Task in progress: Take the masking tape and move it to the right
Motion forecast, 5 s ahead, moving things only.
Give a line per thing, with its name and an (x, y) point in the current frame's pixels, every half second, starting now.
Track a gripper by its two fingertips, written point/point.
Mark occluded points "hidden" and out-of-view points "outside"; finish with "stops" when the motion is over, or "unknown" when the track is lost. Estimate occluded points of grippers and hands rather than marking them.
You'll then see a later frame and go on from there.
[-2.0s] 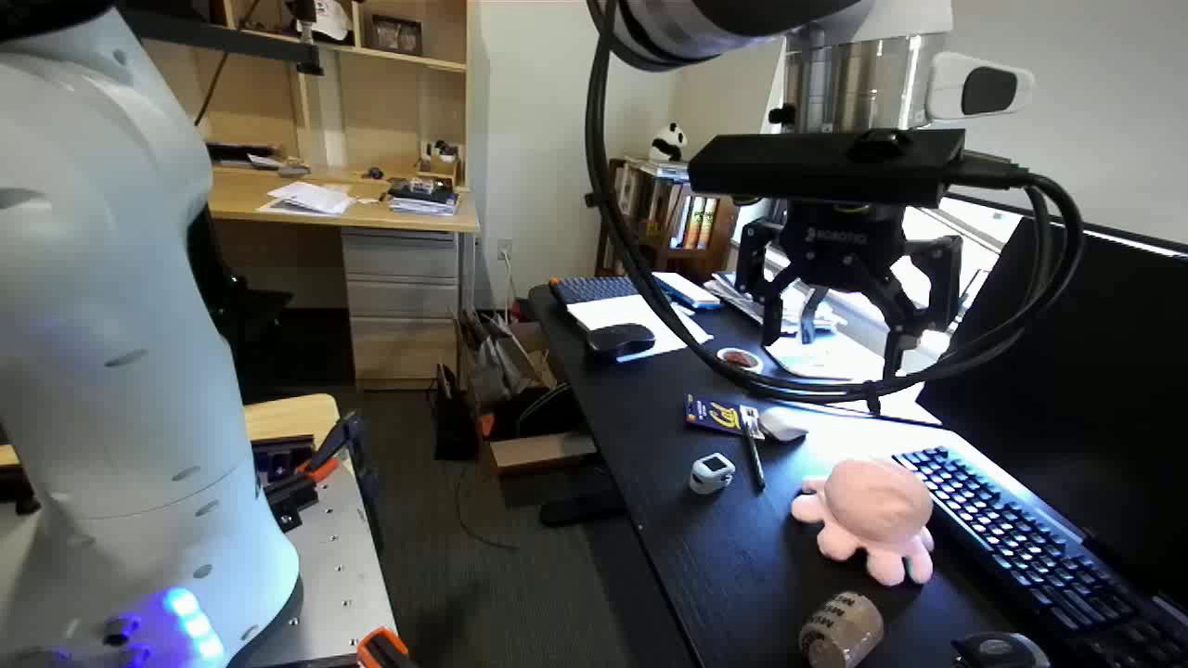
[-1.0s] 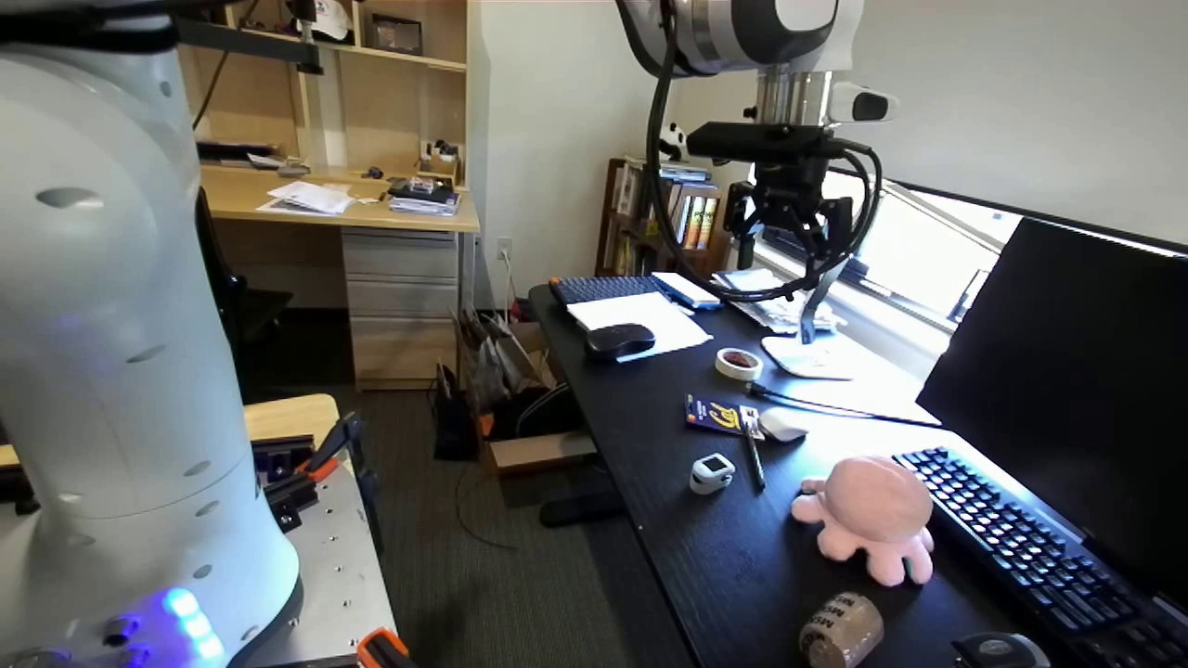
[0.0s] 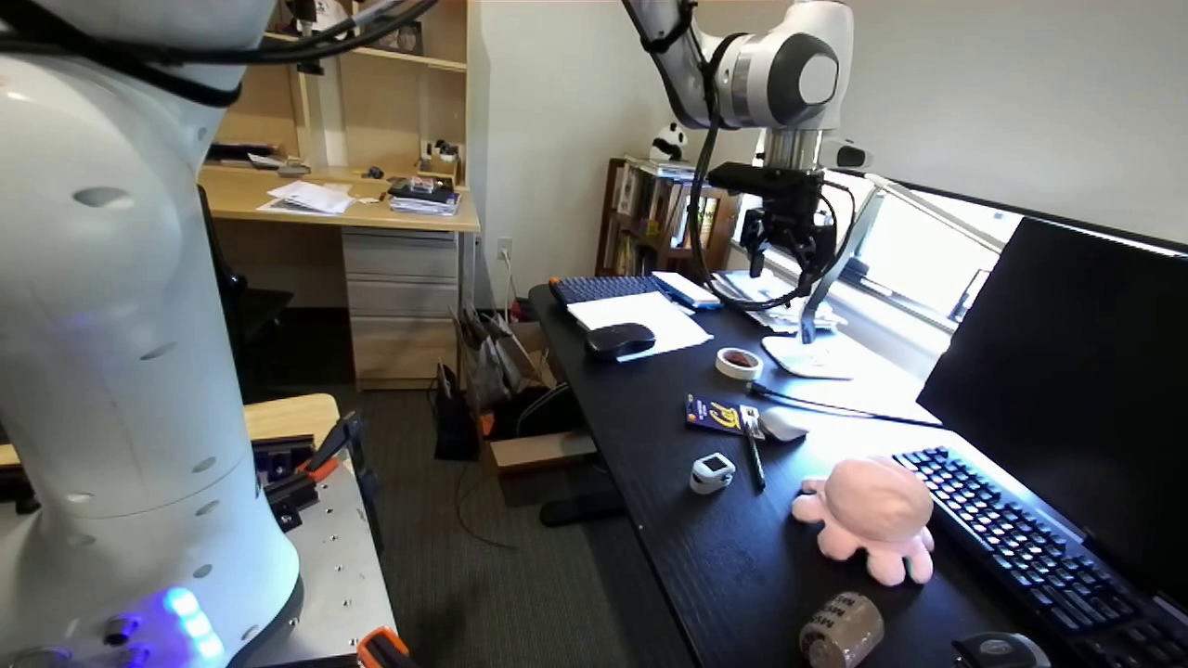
masking tape roll: (737, 364) (737, 364) (737, 364) (737, 364) (737, 364) (736, 364) (731, 366) (723, 366) (714, 367) (742, 397) (786, 420)
white computer mouse: (781, 425) (781, 425) (781, 425) (781, 425) (781, 425) (781, 425) (781, 425) (781, 425) (781, 425) (791, 430) (803, 436)
gripper: (801, 297)/(757, 280) (773, 318)/(736, 300) (761, 341)/(731, 327) (760, 356)/(730, 341) (753, 374)/(730, 357) (755, 374)/(735, 357) (747, 385)/(732, 374) (730, 383)/(723, 380) (722, 369)/(717, 368) (760, 410)/(755, 408) (810, 459)/(806, 456)

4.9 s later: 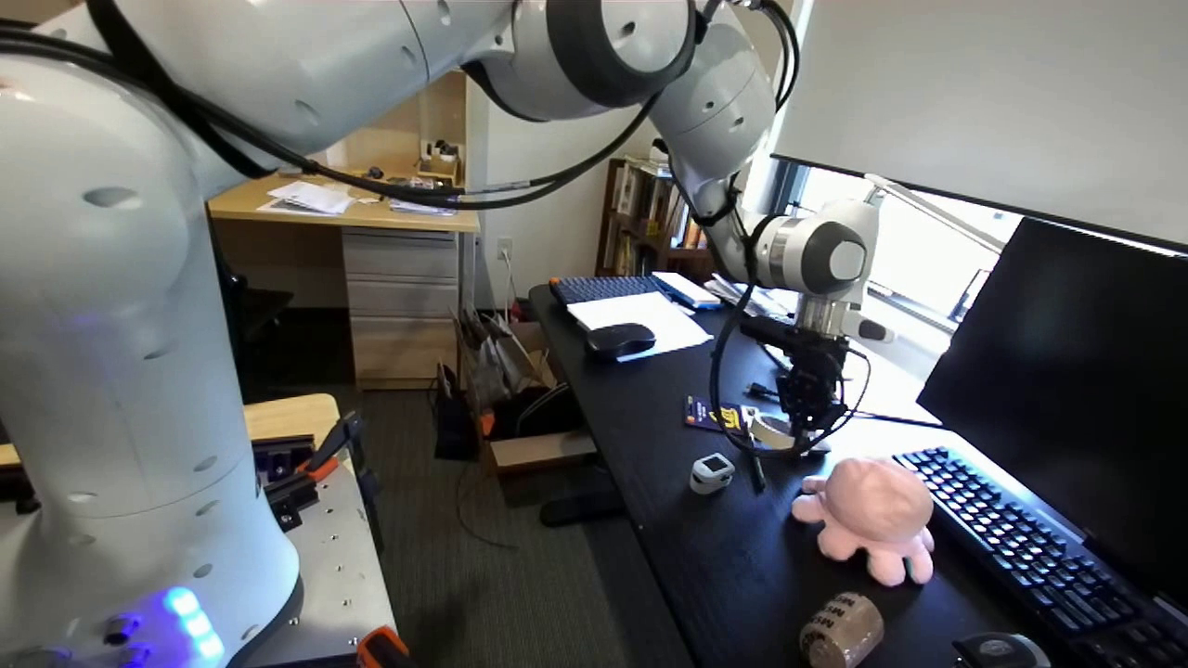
masking tape roll: (780, 432) (802, 386) (827, 346) (852, 394) (855, 440) (857, 474) (807, 555) (783, 643) hidden hidden hidden
gripper: (798, 450)/(794, 447) (826, 435)/(822, 432) (857, 353)/(852, 351) (878, 433)/(873, 430) (876, 468)/(871, 464) (883, 495)/(879, 491) (818, 582)/(815, 576) outside outside outside outside

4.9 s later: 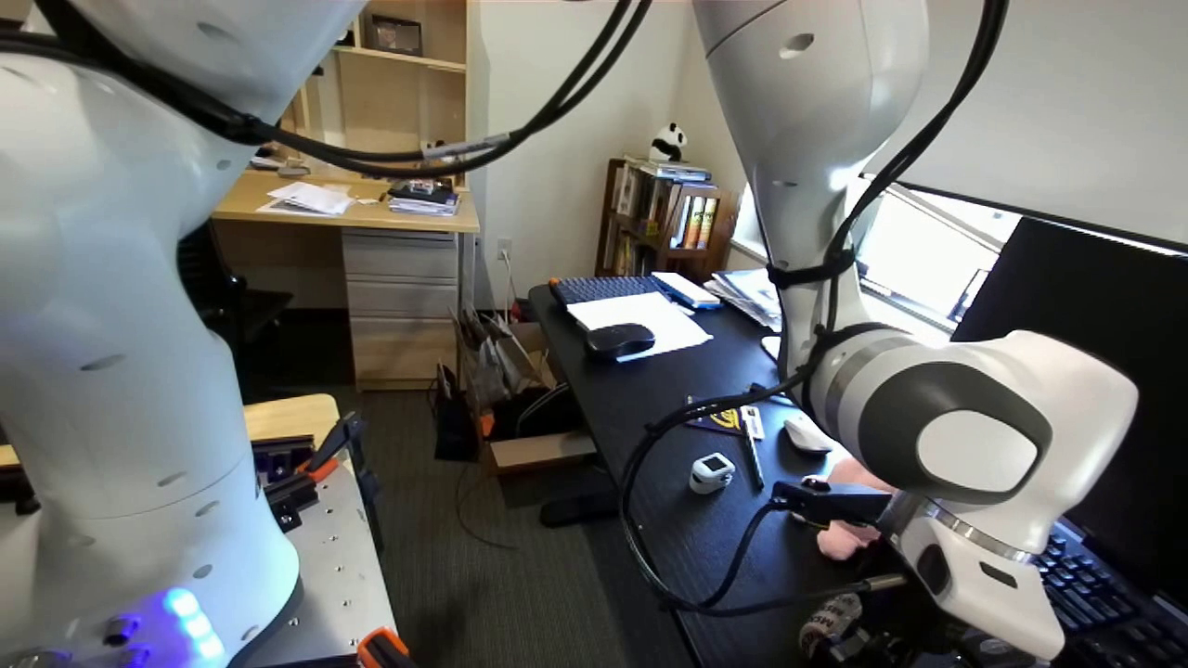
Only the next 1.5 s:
gripper: outside (817, 657)/(862, 632) (849, 544)/(875, 510) (806, 405)/(805, 379)

